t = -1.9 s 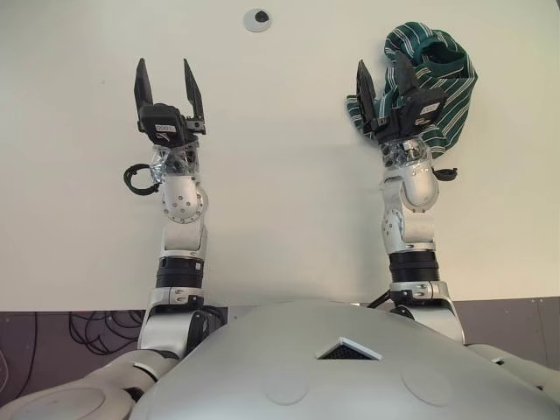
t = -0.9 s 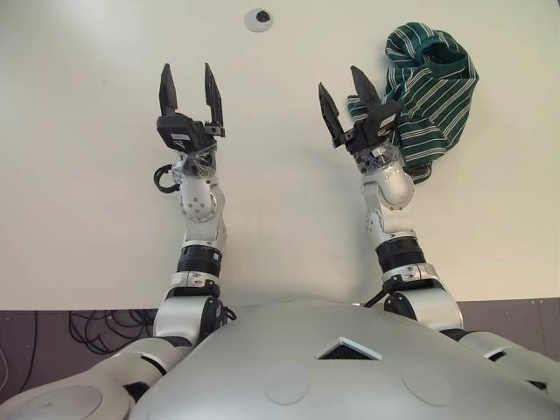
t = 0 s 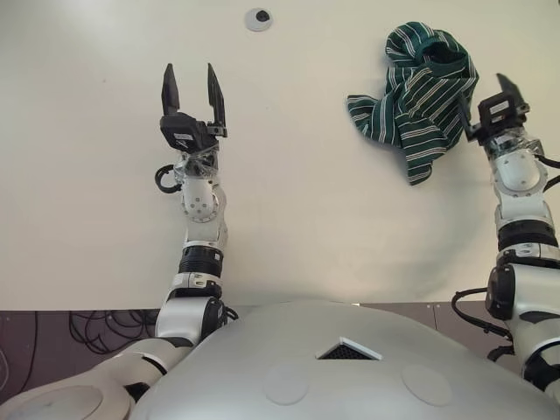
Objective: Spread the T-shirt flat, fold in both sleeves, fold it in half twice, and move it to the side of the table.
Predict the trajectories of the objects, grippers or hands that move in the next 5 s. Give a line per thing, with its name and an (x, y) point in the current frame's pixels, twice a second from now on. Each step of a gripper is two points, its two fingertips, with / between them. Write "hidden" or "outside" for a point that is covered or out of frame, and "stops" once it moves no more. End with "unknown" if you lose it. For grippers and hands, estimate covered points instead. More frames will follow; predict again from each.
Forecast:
green striped T-shirt: (423, 100) (376, 142) (376, 142) (376, 142) (376, 142) (376, 142) (361, 146) (326, 158) (318, 173) stops
left gripper: (170, 63)/(209, 63) (178, 66)/(213, 66) (281, 127)/(301, 141) (330, 151)/(345, 170) (333, 155)/(343, 168) (336, 159)/(342, 166) (308, 178)/(311, 183) (246, 222)/(247, 228) (237, 253)/(237, 259) (239, 250)/(240, 257) (241, 246)/(242, 252)
right gripper: (460, 93)/(498, 73) (369, 178)/(384, 145) (375, 158)/(393, 125) (437, 91)/(460, 66) (434, 94)/(458, 71) (432, 98)/(455, 75) (431, 84)/(453, 62) (415, 66)/(436, 41) (354, 109)/(370, 79) (333, 116)/(343, 95) (336, 110)/(341, 100)

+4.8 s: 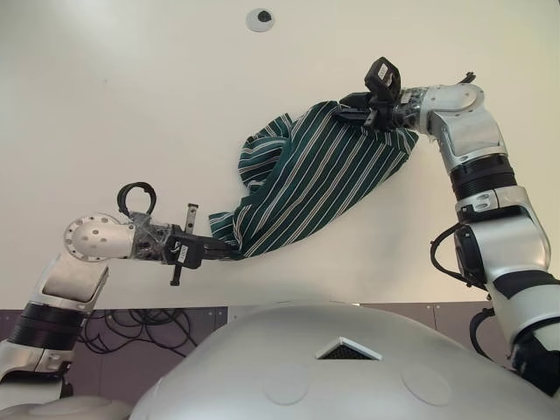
green striped T-shirt: (318, 173) (318, 171) (280, 63) (287, 39) (273, 18) (289, 21) (306, 25) (313, 100) (311, 167) (308, 198) (308, 198)
left gripper: (241, 249)/(242, 255) (241, 241)/(242, 248) (168, 7)/(172, 14) outside outside outside outside (224, 228)/(225, 233) (224, 254)/(225, 259) (224, 298)/(224, 304) (217, 265)/(231, 293)
right gripper: (333, 114)/(339, 101) (340, 105)/(342, 100) (408, 0)/(411, 0) outside outside outside outside (400, 187)/(400, 182) (402, 213)/(402, 208) (406, 257)/(406, 252) (441, 262)/(434, 239)

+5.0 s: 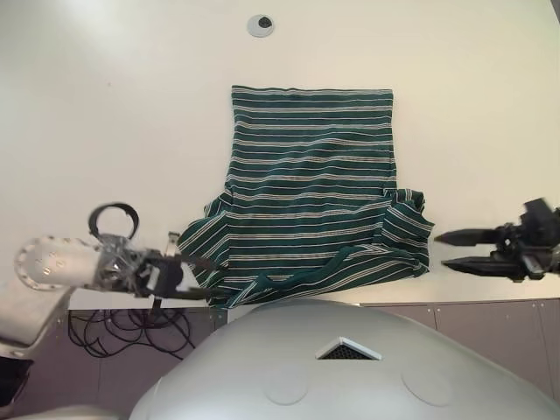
green striped T-shirt: (308, 198) (306, 191) (293, 132) (293, 132) (294, 135) (296, 140) (299, 147) stops
left gripper: (217, 265)/(231, 293) (246, 144)/(252, 161) (219, 74)/(229, 91) (255, 129)/(261, 149) (258, 172)/(259, 195) (260, 207)/(256, 231) (247, 214)/(244, 237) (188, 174)/(200, 190) (168, 174)/(185, 183) (186, 183)/(192, 187) (187, 176)/(191, 180)
right gripper: (441, 262)/(434, 239) (353, 151)/(365, 125) (344, 99)/(361, 74) (347, 122)/(361, 89) (357, 159)/(368, 133) (366, 194)/(373, 170) (373, 220)/(378, 193) (382, 225)/(388, 198) (386, 223)/(392, 198) (387, 223)/(393, 198) (390, 210)/(398, 183)

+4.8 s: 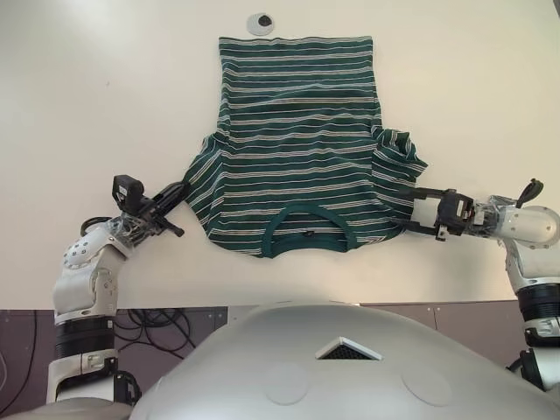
left gripper: (186, 182)/(191, 186) (189, 167)/(192, 171) (214, 159)/(217, 164) (257, 165)/(261, 170) (269, 164)/(276, 175) (256, 125)/(274, 143) (225, 85)/(248, 103) (210, 73)/(235, 90) (213, 74)/(237, 91) stops
right gripper: (389, 220)/(396, 192) (391, 196)/(401, 168) (393, 182)/(404, 154) (395, 182)/(406, 155) (408, 159)/(420, 139) (420, 150)/(433, 140) (418, 166)/(429, 160) (418, 170)/(426, 164) (419, 167)/(425, 163) (397, 170)/(401, 166) (361, 179)/(365, 175)

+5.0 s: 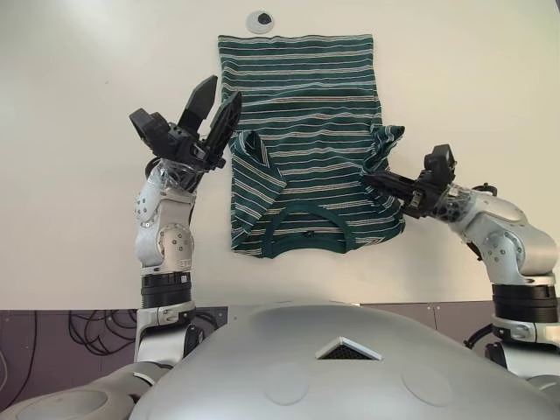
green striped T-shirt: (305, 146) (304, 145) (304, 145) (304, 145) (304, 145) (303, 146) (302, 146) (301, 146) (291, 182) (287, 192) (283, 164)
left gripper: (216, 75)/(241, 91) (215, 75)/(240, 91) (219, 80)/(244, 96) (209, 159)/(227, 188) (221, 188)/(232, 223) (236, 204)/(240, 232) (242, 217)/(243, 230) (240, 218)/(241, 225) (238, 274)/(238, 280) (219, 261)/(219, 270) (210, 150)/(213, 156)
right gripper: (361, 179)/(365, 175) (346, 185)/(350, 182) (342, 183)/(351, 171) (406, 188)/(418, 167) (402, 217)/(408, 191) (383, 235)/(384, 215) (376, 231)/(377, 223) (376, 230)/(376, 224) (394, 248)/(394, 241) (403, 233)/(403, 225) (350, 114)/(353, 108)

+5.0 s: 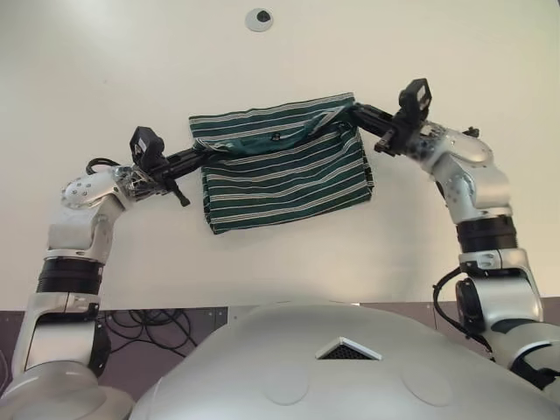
green striped T-shirt: (283, 164) (281, 160) (280, 156) (288, 147) (292, 140) (290, 138) (292, 160) (294, 181) stops
left gripper: (210, 150)/(213, 156) (231, 180)/(232, 192) (252, 210)/(252, 228) (241, 173)/(244, 195) (211, 114)/(213, 135) (202, 121)/(207, 141) (215, 167)/(221, 187) (232, 209)/(236, 230) (239, 216)/(241, 234) (246, 222)/(246, 238) (252, 227)/(251, 239)
right gripper: (350, 114)/(353, 108) (344, 121)/(351, 107) (339, 128)/(348, 106) (344, 167)/(352, 140) (357, 183)/(364, 150) (342, 154)/(353, 125) (354, 172)/(364, 144) (369, 200)/(375, 174) (363, 216)/(365, 193) (357, 232)/(355, 212) (349, 242)/(345, 229)

